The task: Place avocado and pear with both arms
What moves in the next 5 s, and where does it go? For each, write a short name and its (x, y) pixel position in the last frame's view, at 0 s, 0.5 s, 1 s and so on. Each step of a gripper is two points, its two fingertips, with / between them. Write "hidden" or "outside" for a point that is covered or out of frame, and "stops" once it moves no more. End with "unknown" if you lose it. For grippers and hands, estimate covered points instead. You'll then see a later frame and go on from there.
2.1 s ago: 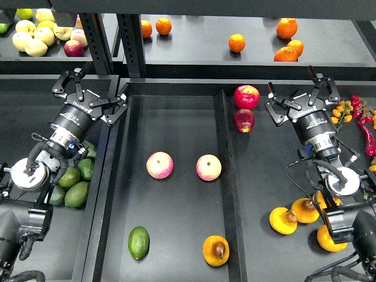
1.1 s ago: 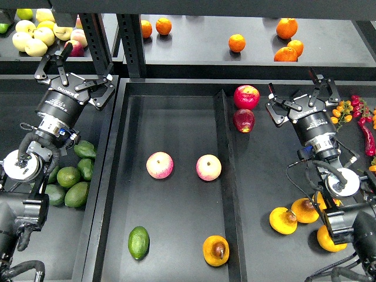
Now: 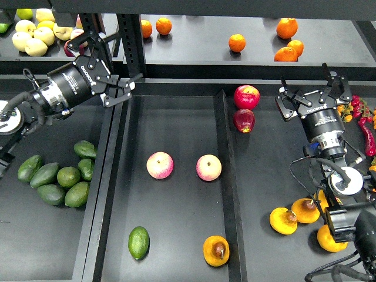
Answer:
green avocado: (139, 243) (139, 243) (139, 243) (139, 243) (139, 243) (138, 243) (136, 244) (133, 227) (107, 195) (67, 183) (56, 192)
robot's left gripper: (119, 36)/(143, 71) (126, 126)/(117, 159) (150, 178)/(127, 199) (148, 211)/(120, 225) (146, 220)/(117, 233) (143, 229)/(115, 241) (134, 238)/(118, 245) (139, 229)/(125, 235) (108, 176)/(95, 183) (58, 175)/(42, 184) (52, 185)/(35, 196)

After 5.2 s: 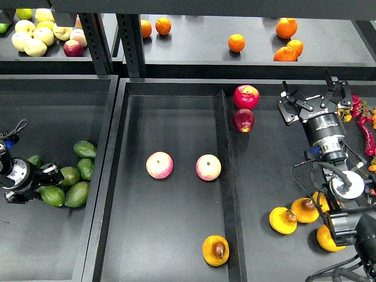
robot's left gripper: (54, 185)/(35, 197) (60, 176)/(34, 195) (56, 173)/(30, 194) (55, 147)/(34, 171) (89, 123)/(89, 153) (112, 72)/(138, 100) (91, 58)/(123, 81) (92, 59)/(124, 82) (92, 62)/(124, 85) (94, 65)/(125, 88) (96, 66)/(127, 89)
robot's right gripper: (327, 78)/(290, 88) (320, 80)/(284, 91) (318, 80)/(282, 92) (313, 80)/(278, 93) (294, 79)/(261, 96) (284, 80)/(252, 99) (259, 86)/(232, 110) (238, 122)/(234, 156) (233, 187)/(241, 219) (228, 210)/(240, 241) (225, 223)/(238, 254)

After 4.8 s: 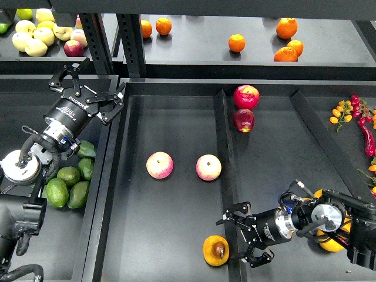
yellow pear with brown top: (216, 251) (216, 251) (216, 251) (212, 247) (210, 243) (209, 239) (206, 224) (220, 210) (257, 214) (261, 235) (261, 245)
robot's left gripper: (95, 66)/(126, 89) (97, 66)/(128, 89) (97, 67)/(128, 90) (98, 67)/(129, 91) (99, 67)/(129, 91) (99, 68)/(130, 92) (100, 71)/(130, 95) (101, 73)/(131, 96) stops
robot's right gripper: (224, 219)/(236, 250) (224, 224)/(237, 254) (217, 224)/(229, 254) (213, 225)/(223, 254) (212, 226)/(218, 249) (213, 232)/(215, 243) (213, 222)/(214, 227) (222, 195)/(222, 199) (262, 200)/(262, 206) (269, 231)/(270, 238) (271, 233)/(273, 253)

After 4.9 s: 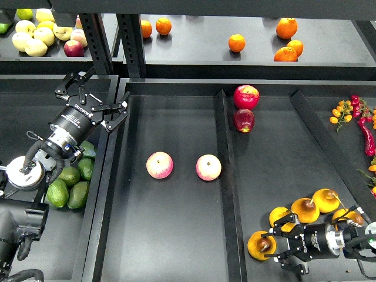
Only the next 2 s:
robot's left gripper: (101, 74)/(130, 98) (100, 74)/(130, 97) (99, 71)/(130, 95) (90, 71)/(122, 92) (95, 71)/(127, 93)
robot's right gripper: (271, 234)/(273, 252) (274, 216)/(276, 245) (276, 156)/(268, 186) (253, 128)/(230, 145) (292, 102)/(262, 116)

